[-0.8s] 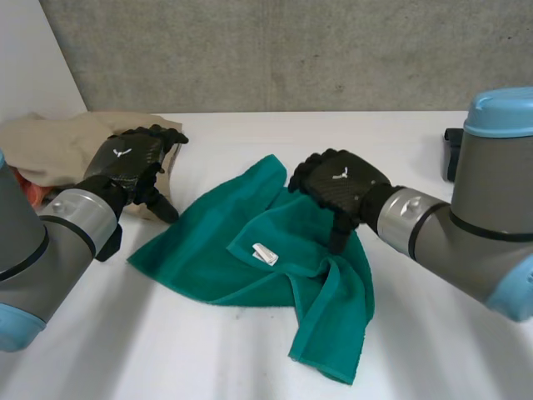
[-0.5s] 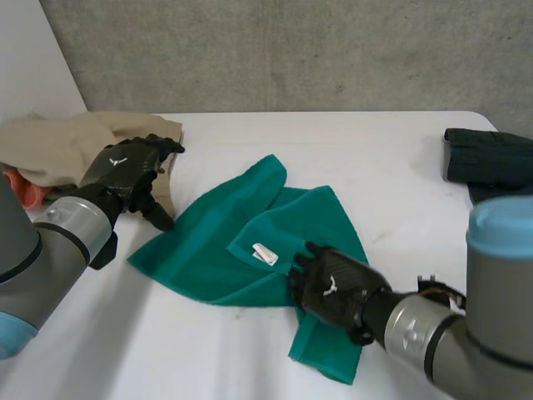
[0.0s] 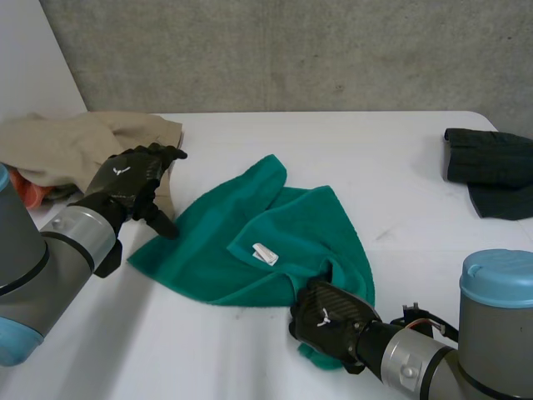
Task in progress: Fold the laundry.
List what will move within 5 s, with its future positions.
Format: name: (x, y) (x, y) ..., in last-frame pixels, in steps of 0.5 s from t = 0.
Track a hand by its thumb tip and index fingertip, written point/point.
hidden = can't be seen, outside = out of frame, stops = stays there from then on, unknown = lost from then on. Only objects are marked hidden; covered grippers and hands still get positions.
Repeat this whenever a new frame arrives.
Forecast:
green towel: (268, 255) (283, 231) (286, 232) (286, 232) (286, 230) (286, 230) (287, 229) (287, 227) (286, 224) (292, 232) (296, 231)
left black-gloved robot hand: (174, 234)/(186, 155) (151, 277)/(174, 204) (179, 294)/(205, 233) (183, 281)/(205, 235) (188, 258)/(199, 232) (187, 274)/(208, 229) (189, 260)/(204, 230) (189, 239)/(198, 221) (179, 210)/(188, 192) (180, 277)/(203, 234) (190, 257)/(205, 226)
right black-gloved robot hand: (335, 360)/(298, 335) (414, 243)/(397, 221) (406, 252)/(389, 231) (402, 259)/(386, 236) (404, 253)/(387, 231) (406, 253)/(389, 231) (407, 256)/(389, 232) (410, 248)/(392, 224) (420, 214)/(401, 193) (416, 245)/(397, 225) (413, 250)/(394, 230)

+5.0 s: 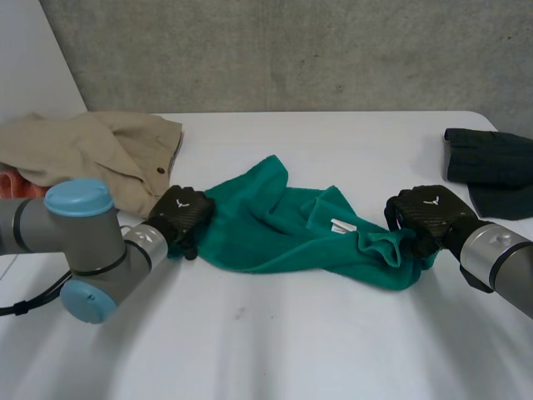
green towel: (297, 231) (298, 230) (304, 219) (315, 198) (315, 132) (309, 134) (311, 202) (312, 200) (323, 239) (334, 254) (334, 250)
left black-gloved robot hand: (191, 255)/(206, 225) (192, 246)/(204, 222) (181, 222)/(189, 202) (156, 180)/(161, 163) (136, 88)/(140, 75) (156, 112)/(160, 100) (183, 219)/(186, 205) (177, 214)/(179, 201) (155, 284)/(162, 268) (154, 246)/(161, 231) (157, 228)/(163, 214)
right black-gloved robot hand: (413, 251)/(394, 230) (413, 249)/(394, 228) (432, 222)/(413, 202) (471, 167)/(454, 149) (493, 75)/(479, 63) (461, 117)/(446, 95) (426, 239)/(394, 200) (419, 235)/(387, 212) (484, 277)/(462, 259) (501, 301)/(462, 246) (504, 303)/(464, 247)

